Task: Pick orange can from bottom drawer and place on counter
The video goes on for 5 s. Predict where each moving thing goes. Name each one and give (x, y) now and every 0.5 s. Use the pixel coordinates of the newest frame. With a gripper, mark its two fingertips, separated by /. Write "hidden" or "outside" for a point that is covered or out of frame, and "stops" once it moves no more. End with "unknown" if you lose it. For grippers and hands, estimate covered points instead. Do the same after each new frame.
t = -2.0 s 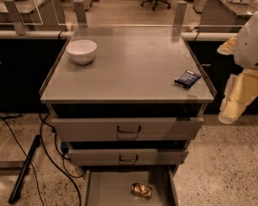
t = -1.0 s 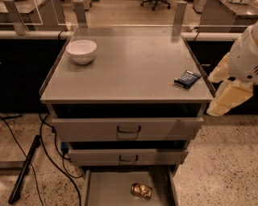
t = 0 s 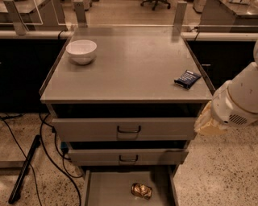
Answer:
robot gripper: (196, 124)/(197, 132) (196, 129)/(197, 136) (192, 143)/(193, 150) (187, 162)/(188, 169) (185, 170)/(185, 176) (178, 175)/(178, 181) (171, 180)/(171, 185) (168, 185)/(168, 190) (167, 187)/(166, 192) (160, 192)/(159, 197) (156, 194)/(155, 199)

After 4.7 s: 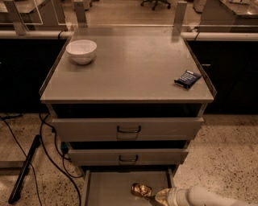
robot gripper: (156, 194)/(156, 199) (155, 194)/(154, 199) (152, 193)/(150, 198) (147, 192)/(146, 196) (144, 189)/(143, 195) (143, 188)/(142, 195) (144, 185)/(140, 200) (144, 181)/(137, 204) (141, 180)/(135, 200) (141, 182)/(135, 198) (141, 183)/(136, 196)

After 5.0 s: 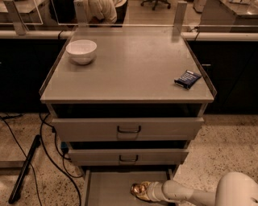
orange can: (141, 191) (143, 191) (147, 189) (152, 185) (154, 180) (156, 175) (164, 166) (171, 157) (173, 155) (175, 134) (177, 102)
robot gripper: (141, 183)/(136, 196) (143, 183)/(139, 198) (147, 180)/(145, 196) (151, 176)/(151, 192) (153, 171)/(153, 187) (155, 166)/(156, 183) (161, 155)/(162, 174) (167, 146)/(168, 167) (169, 143)/(170, 165) (170, 121)/(170, 145) (173, 86)/(171, 112)

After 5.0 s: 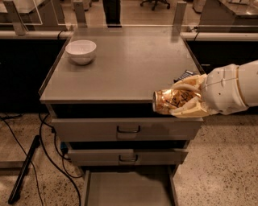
orange can: (177, 102) (170, 93) (163, 84) (155, 76) (149, 71) (144, 69) (142, 71) (141, 73) (141, 74) stops
robot gripper: (173, 86)/(171, 112) (166, 78)/(163, 102) (160, 70)/(156, 93) (153, 62)/(149, 83) (147, 58)/(142, 77) (143, 57)/(137, 75) (141, 59)/(136, 76) (141, 61)/(135, 77) (141, 62)/(135, 77) (141, 62)/(135, 79) (143, 62)/(134, 85)

